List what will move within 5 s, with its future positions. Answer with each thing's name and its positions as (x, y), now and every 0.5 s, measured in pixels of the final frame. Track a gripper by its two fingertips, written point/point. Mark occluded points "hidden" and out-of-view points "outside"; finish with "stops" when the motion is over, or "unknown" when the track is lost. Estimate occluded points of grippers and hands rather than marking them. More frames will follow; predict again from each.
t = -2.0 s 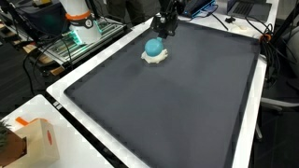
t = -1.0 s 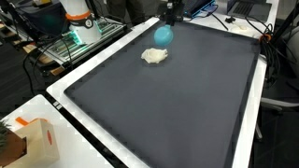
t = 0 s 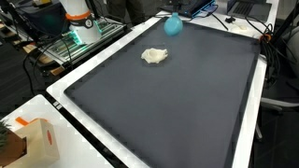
blue ladle with black handle: (174, 22) (169, 21) (167, 22) (169, 24) (167, 25) (163, 26) (159, 28) (157, 30) (158, 32) (159, 35) (160, 37)
gripper: (176, 6)/(179, 9) (170, 6)/(174, 7) (166, 8)/(170, 7) (170, 16)/(172, 11) (167, 20)/(168, 13) (160, 23)/(161, 14) (154, 27)/(155, 17) (152, 32)/(153, 21) (153, 35)/(154, 24) (155, 38)/(156, 27) (155, 40)/(157, 29)

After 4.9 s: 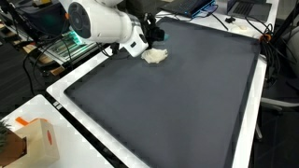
blue ladle with black handle: (160, 37) (160, 38) (161, 37) (161, 35) (154, 33) (148, 30) (143, 23) (142, 16) (142, 12) stops
gripper: (155, 40)/(157, 29) (155, 40)/(158, 29) (155, 39)/(159, 29) (154, 36)/(159, 27) (148, 34)/(156, 25) (140, 25)/(151, 19) (137, 14)/(149, 10) (136, 5)/(148, 2) outside outside outside

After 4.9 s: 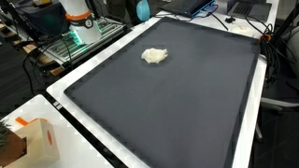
blue ladle with black handle: (143, 10) (145, 14) (145, 25) (145, 31) (146, 38) (146, 46) (147, 50) (149, 52) stops
gripper: outside (138, 3)/outside (138, 21)/(145, 11) (140, 30)/(144, 19) (139, 40)/(142, 29) (139, 49)/(142, 38) (141, 54)/(144, 44) (144, 57)/(148, 47) (142, 61)/(146, 52) (143, 62)/(146, 54) (144, 62)/(148, 53)

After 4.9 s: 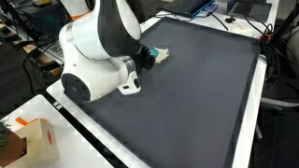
blue ladle with black handle: (149, 53) (150, 53) (150, 53) (149, 53) (149, 54) (147, 54) (145, 49) (147, 33) (147, 22) (147, 18) (148, 14)
gripper: (144, 62)/(148, 53) (146, 61)/(148, 52) (146, 61)/(148, 51) (144, 62)/(148, 53) (144, 60)/(149, 51) (144, 56)/(149, 47) (141, 48)/(146, 39) (142, 28)/(149, 20) (142, 12)/(152, 7) (143, 4)/(153, 2) outside

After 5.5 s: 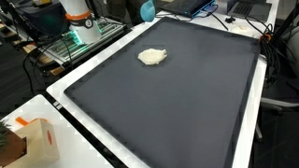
blue ladle with black handle: (148, 11) (143, 18) (138, 25) (128, 33) (126, 35) (128, 38) (131, 42) (135, 45) (139, 48) (144, 50) (149, 49)
gripper: outside outside (137, 6)/(151, 11) (129, 16)/(141, 23) (130, 19)/(140, 28) (133, 24)/(142, 33) (137, 28)/(145, 37) (142, 33)/(148, 41) (147, 37)/(152, 44) (150, 38)/(154, 45) (155, 37)/(158, 43)

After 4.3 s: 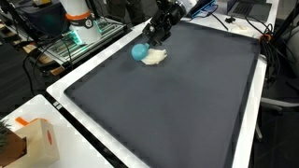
blue ladle with black handle: (142, 50) (148, 49) (153, 48) (164, 47) (170, 45) (172, 41) (174, 37) (171, 35) (168, 34) (166, 34) (164, 34)
gripper: (149, 38)/(153, 45) (153, 38)/(156, 44) (159, 35)/(162, 41) (168, 33)/(171, 37) (173, 32)/(177, 33) (171, 31)/(176, 28) (171, 29)/(177, 23) (167, 30)/(174, 22) (159, 31)/(166, 22) (156, 30)/(162, 21) (156, 34)/(162, 24)

